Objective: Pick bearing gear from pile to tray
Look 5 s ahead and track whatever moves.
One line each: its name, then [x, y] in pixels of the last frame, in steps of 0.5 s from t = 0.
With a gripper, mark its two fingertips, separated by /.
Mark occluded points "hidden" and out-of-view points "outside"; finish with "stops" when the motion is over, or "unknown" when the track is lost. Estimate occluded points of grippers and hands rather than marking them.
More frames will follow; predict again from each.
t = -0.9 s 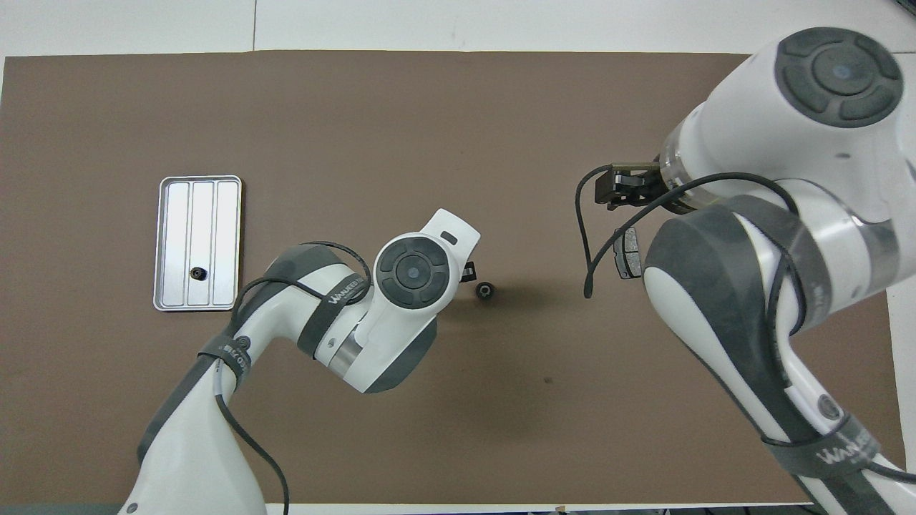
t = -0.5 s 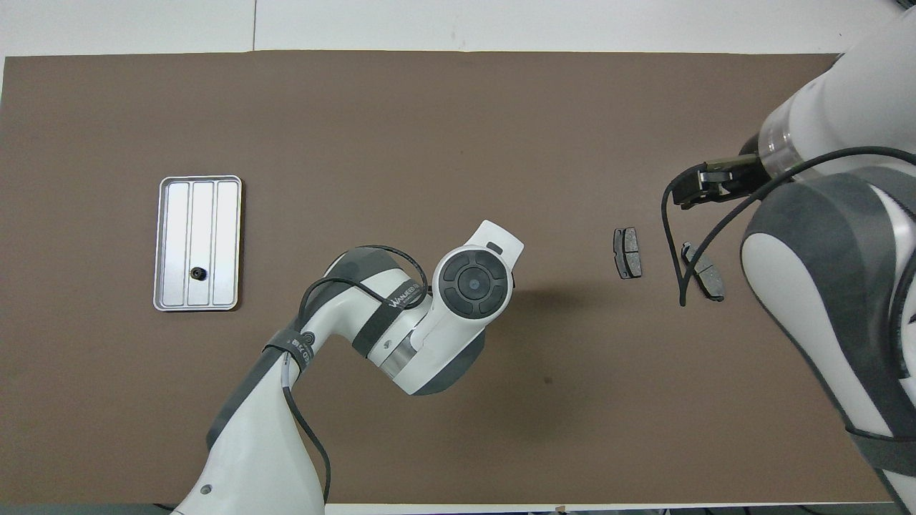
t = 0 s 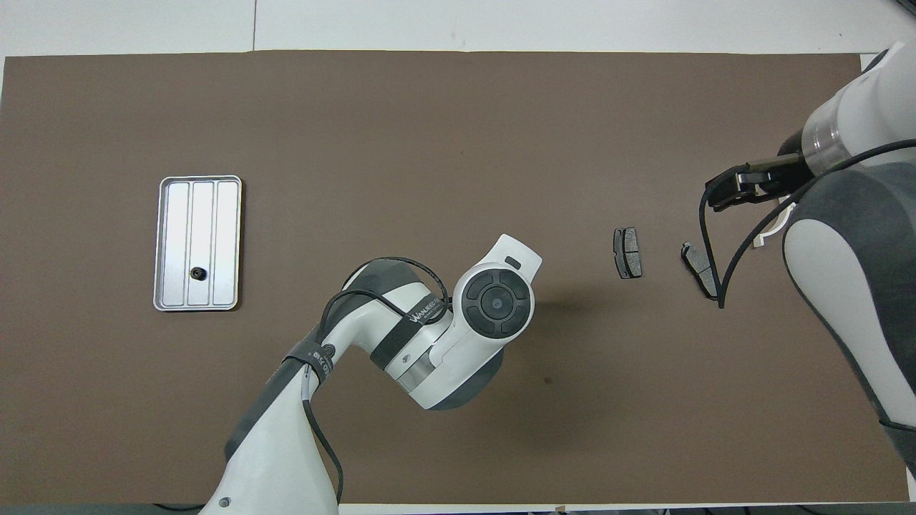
small black bearing gear: hidden hidden hidden hidden hidden hidden [371, 182] [283, 182] [167, 182] [170, 191] [193, 203]
robot's left gripper: [498, 293]/[457, 301] [497, 296]/[458, 304] [502, 295]/[462, 303] [500, 291]/[461, 299] [496, 290]/[467, 295] [485, 273]/[467, 277] [390, 210]/[370, 213] [183, 178]/[160, 178] [144, 186]/[123, 185] [170, 193]/[151, 191] [193, 206]/[174, 204]
robot's right gripper: [787, 196]/[714, 203] [791, 196]/[718, 203] [787, 197]/[715, 203] [809, 197]/[736, 202] [814, 197]/[741, 201] [848, 215]/[769, 221] [870, 241]/[787, 247] [861, 233]/[781, 238] [845, 233]/[768, 237] stops

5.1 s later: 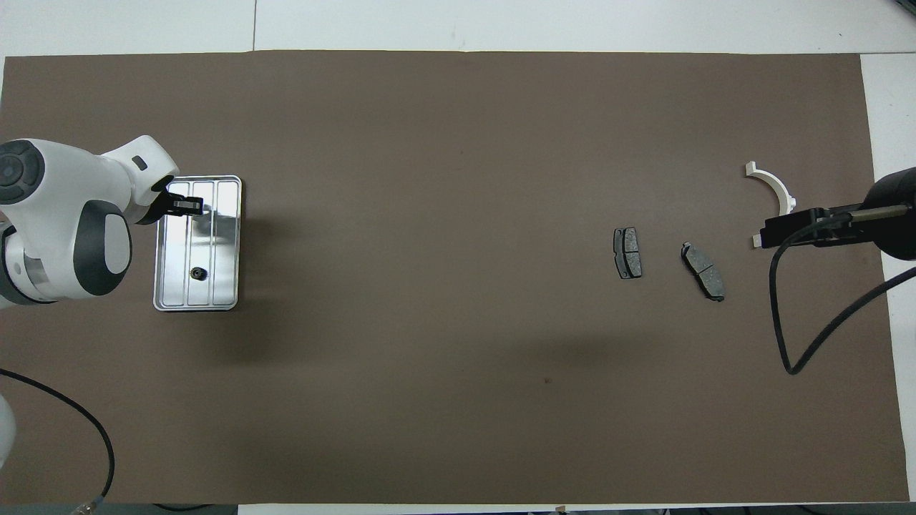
robot's left gripper: [194, 207]/[175, 206] [203, 213]/[184, 211] [205, 216]/[187, 215] [206, 217]/[188, 216] [213, 218]/[178, 215] [190, 186]/[142, 185] [86, 167]/[13, 183] [86, 214]/[6, 229] [116, 207]/[39, 216] [121, 225]/[44, 233] [120, 232]/[43, 237]

